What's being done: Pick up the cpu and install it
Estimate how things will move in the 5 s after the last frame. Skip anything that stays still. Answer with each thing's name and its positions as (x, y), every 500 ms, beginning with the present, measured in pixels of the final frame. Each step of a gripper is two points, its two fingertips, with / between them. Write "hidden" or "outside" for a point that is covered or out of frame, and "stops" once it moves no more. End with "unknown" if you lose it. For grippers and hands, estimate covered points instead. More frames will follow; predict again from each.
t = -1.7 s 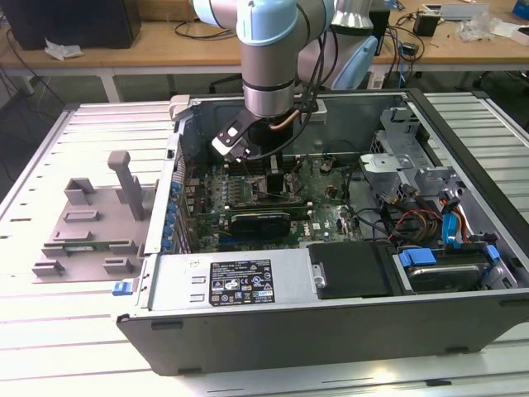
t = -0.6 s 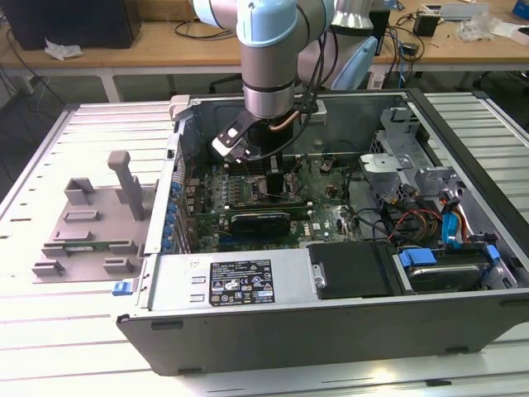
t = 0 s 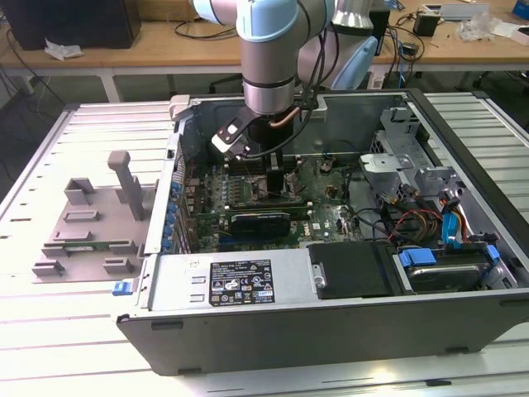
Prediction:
gripper: (273, 198)/(271, 177) (273, 195)/(271, 176) (272, 187)/(272, 186) stops

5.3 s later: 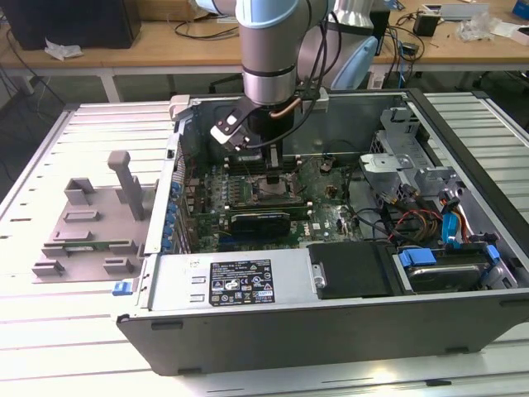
gripper: (272, 181)/(272, 181) (273, 174)/(273, 174) (273, 167)/(273, 167) (273, 166)/(273, 166) (273, 166)/(273, 165) (273, 166)/(273, 165) (278, 166)/(278, 165) (292, 165)/(292, 165) (298, 165)/(298, 165) stops

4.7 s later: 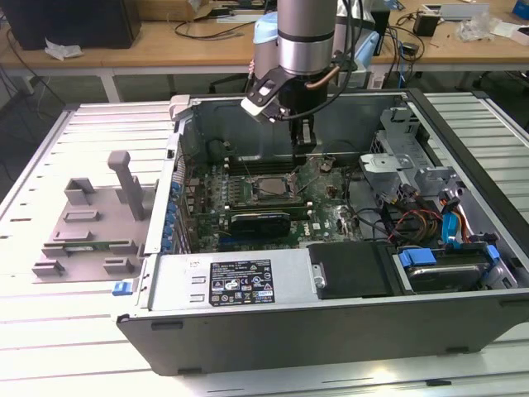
gripper: (299, 164)/(298, 164) (299, 162)/(299, 162) (306, 162)/(306, 162) (319, 162)/(319, 162) (328, 162)/(328, 162) (328, 166)/(328, 166) (327, 170)/(327, 170) (327, 170)/(327, 170) (326, 169)/(326, 169) stops

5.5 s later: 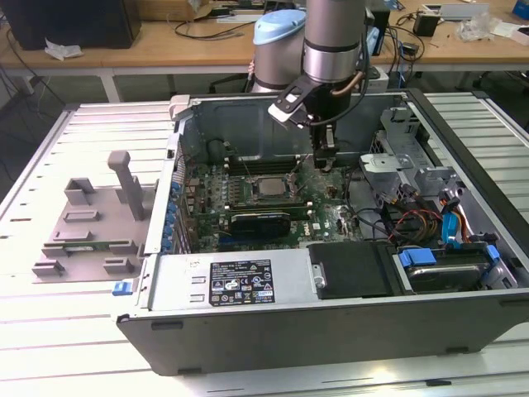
metal CPU retention bracket: (302, 173) (298, 173) (295, 172) (292, 172) (291, 172) (291, 172) (272, 187) stops
gripper: (319, 168)/(319, 168) (313, 167)/(312, 166) (307, 166)/(307, 165) (301, 164)/(301, 164) (300, 164)/(300, 164) (298, 164)/(298, 164) (294, 164)/(294, 164) (293, 165)/(292, 164) (289, 166)/(289, 166) (288, 169)/(288, 169) (283, 171)/(283, 171)

